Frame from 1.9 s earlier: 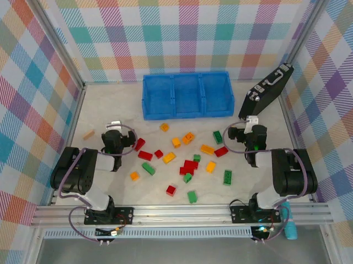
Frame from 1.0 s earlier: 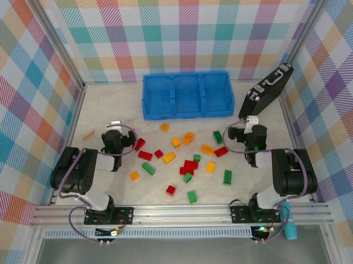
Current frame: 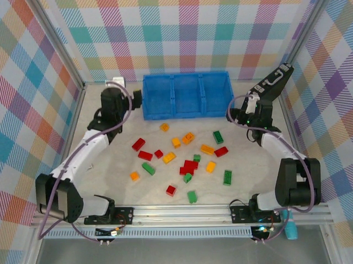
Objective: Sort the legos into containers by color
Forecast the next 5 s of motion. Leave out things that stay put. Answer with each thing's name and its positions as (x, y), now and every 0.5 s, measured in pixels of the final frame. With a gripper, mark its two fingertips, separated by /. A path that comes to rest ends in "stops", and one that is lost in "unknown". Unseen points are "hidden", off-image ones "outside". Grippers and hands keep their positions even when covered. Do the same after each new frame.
dark green long lego brick: (218, 137) (218, 137) (219, 137) (222, 133) (221, 107) (221, 102) stops
robot's left gripper: (113, 92)/(135, 91) (119, 94)/(142, 99) (118, 97)/(141, 103) (117, 98)/(140, 104) (115, 97)/(138, 104) (115, 96)/(138, 103) (117, 96)/(140, 103) (116, 97)/(139, 104) (122, 102)/(144, 110) (124, 105)/(145, 114) (124, 106)/(145, 115)
robot's right gripper: (230, 111)/(247, 112) (214, 127)/(229, 129) (213, 134)/(225, 133) (218, 137)/(223, 136) (218, 105)/(223, 104) (218, 98)/(223, 98) (214, 97)/(224, 97) (215, 94)/(226, 94) (219, 133)/(232, 139) (220, 152)/(231, 161) (216, 148)/(226, 157)

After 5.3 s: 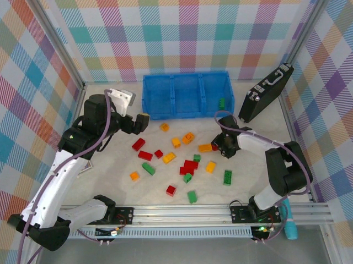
red long lego brick: (218, 146) (218, 146) (218, 147) (219, 138) (210, 127) (200, 115) (189, 103) stops
robot's left gripper: (125, 106)/(146, 116) (126, 106)/(147, 116) (127, 105)/(148, 116) (125, 106)/(146, 118) (123, 106)/(145, 117) (125, 106)/(146, 117) (124, 104)/(146, 115) (152, 119)/(168, 127) (177, 136)/(191, 145) (184, 129)/(197, 138) (185, 137)/(192, 142)
robot's right gripper: (216, 145)/(224, 153) (216, 142)/(226, 151) (214, 144)/(223, 151) (218, 144)/(223, 146) (201, 95)/(207, 94) (186, 94)/(191, 92) (183, 102)/(192, 98) (193, 100)/(209, 95) (211, 133)/(230, 123) (214, 137)/(232, 128) (213, 136)/(232, 127)

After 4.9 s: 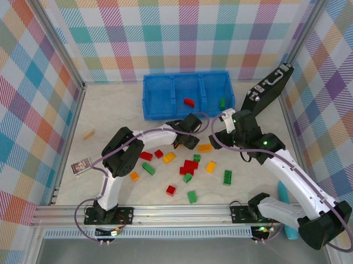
robot's left gripper: (183, 135)/(193, 142) (181, 136)/(186, 139) (163, 95)/(169, 97) (150, 94)/(156, 94) (152, 97)/(161, 97) (152, 98)/(161, 98) (160, 120)/(173, 122) (158, 122)/(171, 121) (159, 129)/(172, 125) (157, 130)/(169, 126) (158, 129)/(163, 127)
robot's right gripper: (213, 136)/(232, 128) (213, 135)/(233, 126) (209, 142)/(228, 137) (206, 136)/(225, 134) (207, 138)/(226, 136) (207, 137)/(226, 134) (203, 134)/(222, 129) (203, 134)/(222, 130) (201, 134)/(219, 130) (199, 135)/(217, 132) (198, 136)/(216, 132)

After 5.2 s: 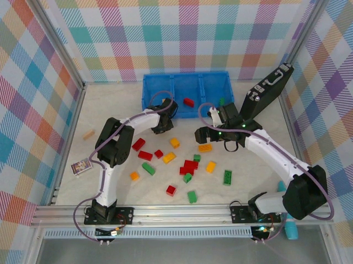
robot's left gripper: (158, 129)/(163, 128) (158, 105)/(163, 103) (153, 97)/(158, 96) (154, 96)/(165, 94) (157, 108)/(170, 107) (167, 139)/(179, 135) (171, 145)/(183, 140) (171, 145)/(181, 142) (172, 144)/(177, 143) (161, 103)/(166, 101) (155, 97)/(160, 95)
robot's right gripper: (198, 136)/(216, 132) (198, 137)/(216, 133) (204, 143)/(222, 141) (208, 151)/(226, 151) (206, 146)/(224, 144) (205, 138)/(223, 135) (204, 137)/(222, 134) (203, 137)/(220, 135) (202, 138)/(220, 136) (203, 138)/(220, 137) (203, 143)/(220, 142)

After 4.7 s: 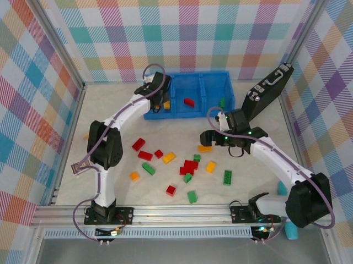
yellow long lego brick: (205, 148) (205, 148) (205, 148) (205, 148) hidden (205, 148) (207, 149) hidden hidden hidden (161, 105)
turquoise toy microphone: (287, 211) (287, 211) (287, 211) (290, 211) (299, 210) (310, 209) hidden hidden hidden (329, 204) (329, 204)
robot's left gripper: (155, 98)/(160, 96) (154, 100)/(162, 97) (155, 96)/(168, 96) (189, 115)/(199, 124) (204, 137)/(211, 149) (201, 145)/(208, 156) (206, 149)/(209, 153) (190, 130)/(194, 134) (166, 94)/(172, 96) (160, 97)/(165, 97) (158, 101)/(167, 101)
robot's right gripper: (203, 139)/(220, 138) (203, 143)/(220, 142) (203, 141)/(220, 140) (220, 140)/(240, 137) (225, 145)/(245, 140) (225, 145)/(244, 138) (221, 144)/(240, 138) (219, 141)/(238, 135) (217, 138)/(236, 132) (217, 142)/(236, 139) (217, 146)/(236, 146)

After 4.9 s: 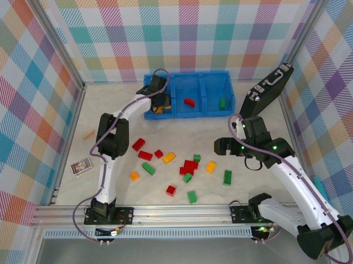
robot's left gripper: (158, 100)/(167, 100) (159, 93)/(167, 93) (194, 122)/(203, 127) (203, 145)/(212, 151) (202, 156)/(214, 162) (206, 162)/(217, 167) (210, 172)/(215, 175) (205, 164)/(210, 167) (196, 133)/(201, 135) (162, 99)/(167, 99) (158, 100)/(163, 101)
robot's right gripper: (217, 146)/(236, 146) (217, 146)/(236, 144) (217, 130)/(237, 126) (220, 135)/(240, 128) (221, 138)/(241, 132) (224, 144)/(244, 138) (222, 138)/(242, 132) (222, 147)/(242, 143) (217, 156)/(234, 154) (215, 151)/(232, 149) (214, 146)/(232, 145)

